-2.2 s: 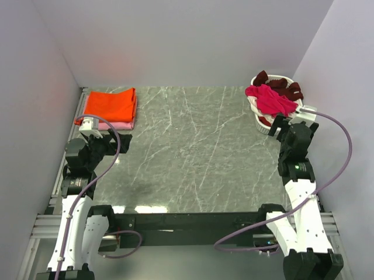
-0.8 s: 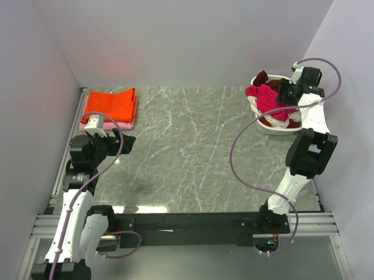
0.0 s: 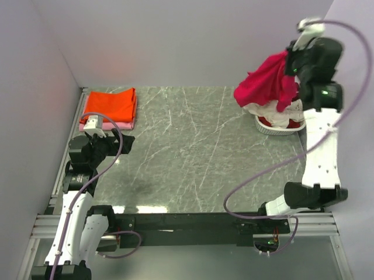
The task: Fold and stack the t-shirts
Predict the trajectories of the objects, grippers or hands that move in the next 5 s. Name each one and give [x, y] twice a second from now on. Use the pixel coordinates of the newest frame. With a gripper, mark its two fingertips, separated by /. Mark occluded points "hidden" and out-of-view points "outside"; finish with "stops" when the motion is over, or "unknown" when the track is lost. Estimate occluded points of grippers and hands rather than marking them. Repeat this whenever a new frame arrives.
crimson t-shirt: [269, 82] [233, 128] [207, 161] [204, 160] [204, 160] [204, 160] [204, 160] [204, 160] [206, 158] stops
robot's left gripper: [116, 137]/[133, 137] [116, 135]/[133, 136] [122, 133]/[138, 137] [167, 153]/[176, 172] [184, 173]/[184, 194] [192, 171]/[192, 186] [194, 168]/[195, 176] [191, 168]/[191, 178] [194, 174]/[194, 187] [196, 173]/[196, 182] [198, 172]/[198, 183]
robot's right gripper: [286, 57]/[286, 57] [254, 69]/[254, 69] [209, 122]/[217, 117] [225, 173]/[228, 161] [229, 190]/[229, 178] [229, 195]/[226, 183] [221, 197]/[217, 188] [219, 190]/[219, 190] [225, 184]/[225, 184] stops

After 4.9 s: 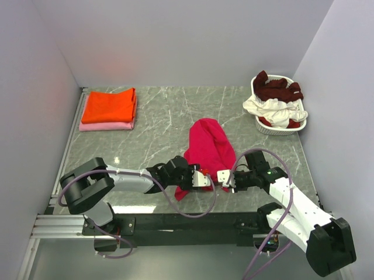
crimson t-shirt: [206, 157] [207, 157] [211, 157] [223, 154] [221, 144] [201, 154] [195, 156] [195, 156] [192, 154] [188, 149] [186, 147]
robot's left gripper: [197, 172]/[198, 183] [199, 176]/[199, 179] [197, 163]/[197, 163] [203, 123]/[203, 123] [156, 129]/[156, 129] [138, 155]/[138, 155] [141, 156]/[141, 156] [142, 157]/[142, 157] [144, 159]/[144, 159] [142, 163]/[142, 163] [142, 163]/[142, 163]
robot's right gripper: [225, 185]/[225, 185] [226, 185]/[226, 185] [240, 157]/[240, 157] [267, 113]/[267, 113] [259, 66]/[259, 66] [218, 111]/[225, 107] [228, 180]/[227, 171] [215, 184]/[212, 176] [204, 155]/[204, 155] [168, 97]/[180, 85] [226, 161]/[228, 148]

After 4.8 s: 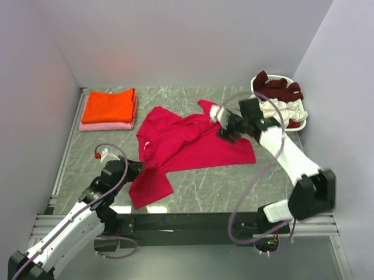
crimson t-shirt: [186, 147] [186, 148] [186, 149] [195, 171] [198, 176] [198, 176] [198, 176] [196, 173] stops
robot's left gripper: [143, 163]/[143, 163] [142, 164]/[142, 164] [140, 162]/[140, 162] [146, 176]/[147, 175] [149, 167]/[160, 162] [158, 152]/[164, 151] [159, 149]/[163, 148] [165, 124]/[165, 124] [169, 115]/[172, 114] [162, 109]/[166, 108] [170, 118]/[175, 118]
robot's right gripper: [221, 139]/[225, 125] [231, 170]/[231, 157] [231, 161]/[231, 161] [250, 188]/[250, 185] [229, 159]/[232, 151] [217, 134]/[221, 129] [216, 134]/[220, 129] [219, 133]/[224, 128] [222, 131]/[227, 127] stops

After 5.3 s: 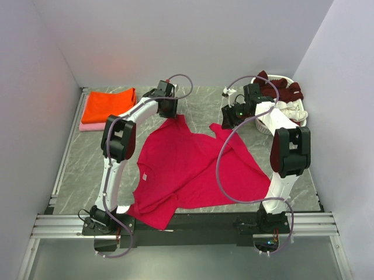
crimson t-shirt: [195, 171] [195, 171] [195, 171] [195, 170] [195, 170] [191, 161] [181, 124] [189, 107] [191, 154] [196, 181] [191, 169]
robot's left gripper: [170, 118]/[176, 118] [171, 117]/[175, 117] [170, 117]/[170, 117] [163, 112]/[163, 112] [165, 112]/[165, 112] [161, 106]/[161, 106] [122, 57]/[122, 57] [12, 57]/[12, 57] [55, 64]/[55, 64] [130, 110]/[130, 110] [129, 94]/[129, 94]
robot's right gripper: [222, 128]/[227, 124] [222, 128]/[227, 124] [219, 130]/[224, 126] [207, 130]/[212, 125] [210, 128]/[213, 126] [216, 119]/[216, 119] [258, 67]/[258, 67] [354, 78]/[354, 78] [328, 73]/[328, 73] [240, 99]/[240, 99] [229, 99]/[229, 99]

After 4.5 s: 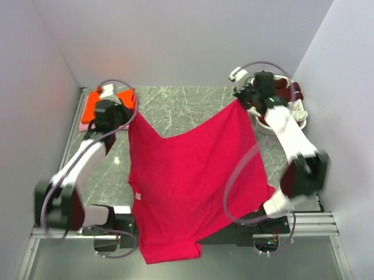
crimson t-shirt: [196, 181] [191, 169] [187, 157] [187, 159] [187, 161] [187, 163] [188, 165] [188, 167] stops
robot's left gripper: [130, 110]/[130, 110] [129, 94]/[129, 94] [127, 98]/[127, 98] [128, 104]/[128, 104] [126, 118]/[126, 118] [119, 118]/[119, 118] [123, 123]/[123, 123] [129, 136]/[129, 136] [134, 147]/[136, 146] [135, 153]/[141, 150] [141, 147]/[149, 144]
robot's right gripper: [240, 99]/[240, 99] [229, 99]/[229, 99] [235, 99]/[235, 99] [238, 105]/[238, 105] [242, 109]/[242, 109] [244, 111]/[244, 111] [244, 111]/[244, 111] [247, 114]/[247, 114] [249, 123]/[252, 120] [250, 120]/[254, 115] [239, 137]/[242, 132]

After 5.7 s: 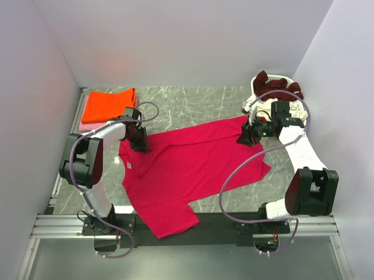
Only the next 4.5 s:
crimson t-shirt: [189, 169] [189, 169] [189, 169] [185, 169] [180, 170] [178, 170] [178, 170] [178, 170] [178, 170] [181, 167]
robot's left gripper: [147, 152]/[149, 151] [161, 154]/[163, 153] [153, 141]/[163, 140] [138, 148]/[143, 145] [122, 156]/[123, 154] [121, 157]/[122, 155] [122, 157]/[123, 155] stops
robot's right gripper: [236, 141]/[240, 136] [237, 141]/[240, 136] [243, 126]/[248, 123] [238, 122]/[242, 120] [237, 118]/[241, 117] [225, 115]/[229, 114] [222, 114]/[226, 114] [222, 116]/[225, 116] [224, 110]/[224, 110] [225, 104]/[225, 104]

